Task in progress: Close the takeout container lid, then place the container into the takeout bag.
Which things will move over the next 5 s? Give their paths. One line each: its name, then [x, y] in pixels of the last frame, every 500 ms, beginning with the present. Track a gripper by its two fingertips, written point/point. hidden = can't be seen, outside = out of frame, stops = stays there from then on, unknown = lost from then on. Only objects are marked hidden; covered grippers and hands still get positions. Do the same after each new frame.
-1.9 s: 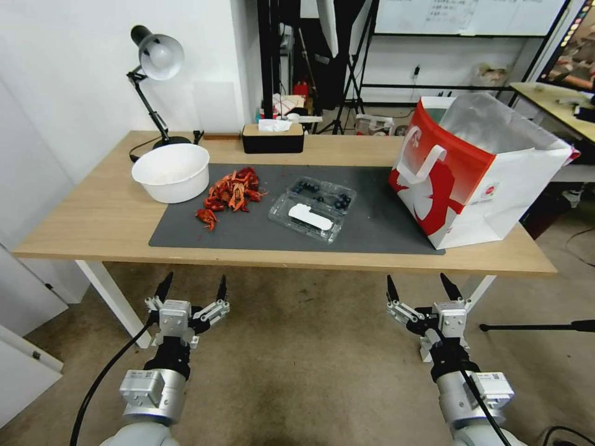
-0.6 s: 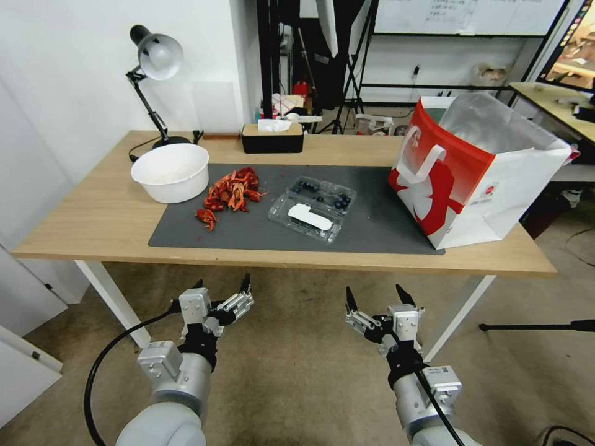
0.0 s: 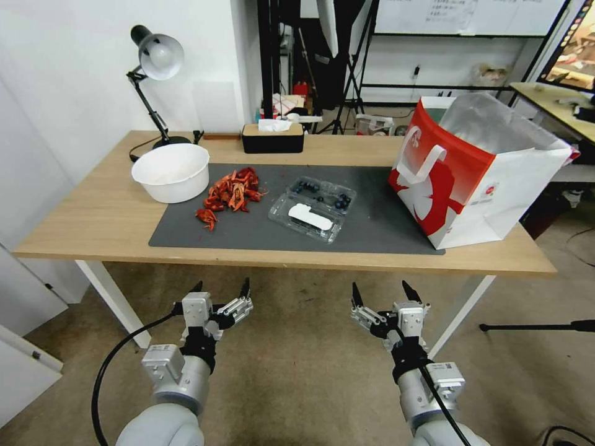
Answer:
clear plastic clamshell container: [312, 209] [312, 209] [312, 209] [312, 209] [311, 208] [310, 205] [307, 205] [305, 203] [301, 200] stops
robot's left gripper: [203, 282]/[248, 278] [199, 282]/[243, 280] [194, 284]/[238, 280] [194, 289]/[238, 286] [195, 291]/[238, 288] [192, 294]/[235, 289] [190, 294]/[234, 289] [190, 295]/[233, 289] [190, 296]/[233, 291] [190, 297]/[234, 292] [190, 292]/[233, 287]
robot's right gripper: [401, 282]/[354, 285] [395, 256]/[349, 263] [387, 220]/[345, 228] [396, 211]/[357, 217] [385, 210]/[348, 217] [375, 210]/[339, 217] [362, 211]/[327, 219] [351, 210]/[316, 219] [337, 212]/[302, 221] [336, 216]/[301, 225] [369, 207]/[327, 212]

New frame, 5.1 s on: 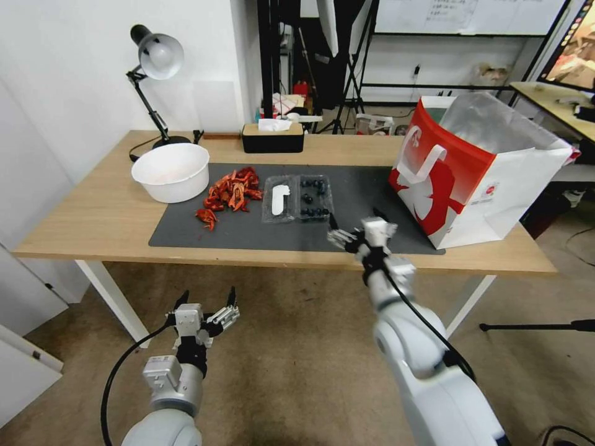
robot's left gripper: [190, 291]/[234, 287] [196, 289]/[239, 285] [199, 289]/[242, 286] [222, 267]/[254, 251] [250, 248]/[270, 223] [279, 223]/[297, 196] [295, 228]/[315, 201] [294, 227]/[313, 200] [290, 223]/[309, 197] [290, 221]/[309, 194] [290, 211]/[307, 185]
robot's right gripper: [375, 209]/[332, 214] [410, 226]/[365, 228] [402, 255]/[357, 259] [398, 258]/[353, 264] [389, 262]/[345, 269] [391, 268]/[346, 274] [392, 271]/[347, 277] [390, 273]/[345, 280] [389, 274]/[344, 281] [387, 277]/[342, 283] [383, 280]/[339, 287]

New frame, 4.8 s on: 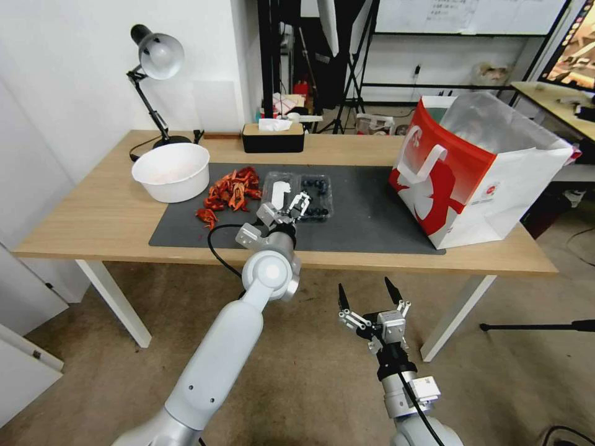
clear plastic clamshell container: [297, 197] [302, 195] [307, 194] [311, 193] [315, 192] stops
robot's left gripper: [290, 216]/[306, 189] [291, 204]/[312, 181] [289, 196]/[312, 175] [294, 192]/[316, 173] [302, 187]/[318, 164] [315, 186]/[329, 160] [330, 194]/[348, 169] [326, 195]/[347, 175] [330, 197]/[353, 179] [328, 201]/[352, 186] [330, 200]/[340, 194]
robot's right gripper: [384, 279]/[340, 286] [383, 282]/[338, 289] [382, 283]/[338, 291] [382, 285]/[337, 293] [378, 288]/[334, 296] [377, 289]/[333, 298] [379, 293]/[334, 301] [378, 293]/[333, 302] [376, 291]/[333, 303] [378, 286]/[336, 301] [401, 260]/[359, 273]

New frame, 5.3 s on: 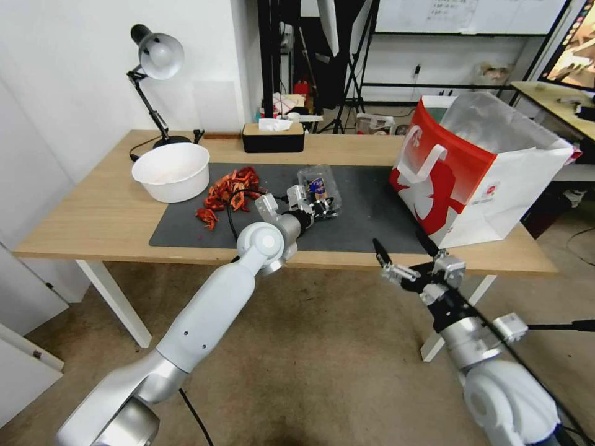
robot's left gripper: [332, 200]/[334, 198] [330, 200]/[330, 200] [327, 201]/[328, 201] [325, 202]/[325, 202] [325, 203]/[325, 203] [325, 203]/[325, 202] [325, 202]/[325, 202] [324, 202]/[324, 202] [319, 200]/[319, 200] [298, 200]/[298, 200] [254, 210]/[270, 209]
robot's right gripper: [416, 234]/[374, 243] [399, 222]/[371, 216] [384, 198]/[361, 187] [363, 191]/[337, 177] [356, 195]/[330, 182] [346, 201]/[319, 189] [340, 202]/[314, 188] [332, 200]/[316, 191] [326, 199]/[324, 198] [326, 196]/[326, 196] [323, 194]/[323, 194]

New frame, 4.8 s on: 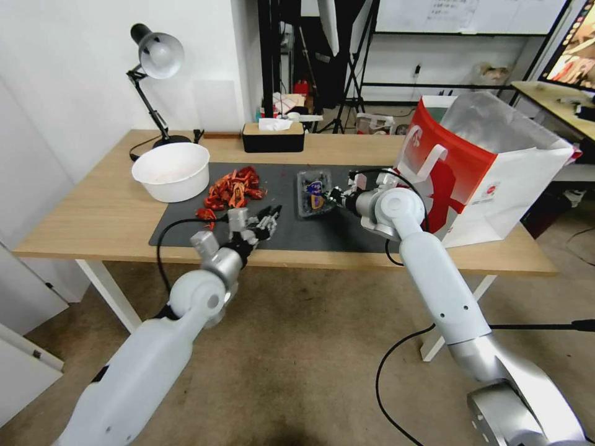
clear plastic clamshell container: [315, 193] [316, 192] [331, 192] [333, 181] [346, 133] [353, 105] hidden hidden hidden hidden hidden
robot's left gripper: [271, 208]/[280, 207] [226, 221]/[257, 222] [215, 239]/[252, 241] [193, 254]/[233, 255] [184, 267]/[225, 265] [186, 275]/[227, 273] [190, 279]/[231, 277] [193, 284]/[234, 283] [194, 281]/[234, 279] [194, 275]/[234, 273] [199, 272]/[239, 272]
robot's right gripper: [324, 195]/[324, 195] [321, 193]/[321, 193] [342, 194]/[342, 194] [341, 190]/[341, 190] [344, 158]/[344, 158] [403, 79]/[403, 79] [502, 56]/[502, 56] [522, 97]/[517, 96] [504, 115]/[477, 107] [465, 118]/[421, 117] [450, 189]/[403, 194]

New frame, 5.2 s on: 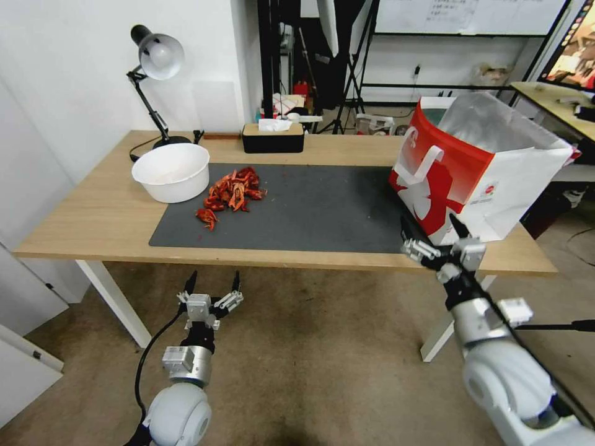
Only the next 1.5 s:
robot's left gripper: [198, 272]/[238, 271] [193, 274]/[233, 273] [196, 280]/[236, 280] [198, 282]/[238, 283]
robot's right gripper: [450, 213]/[403, 216] [436, 256]/[391, 258] [431, 284]/[388, 283] [425, 288]/[382, 287]

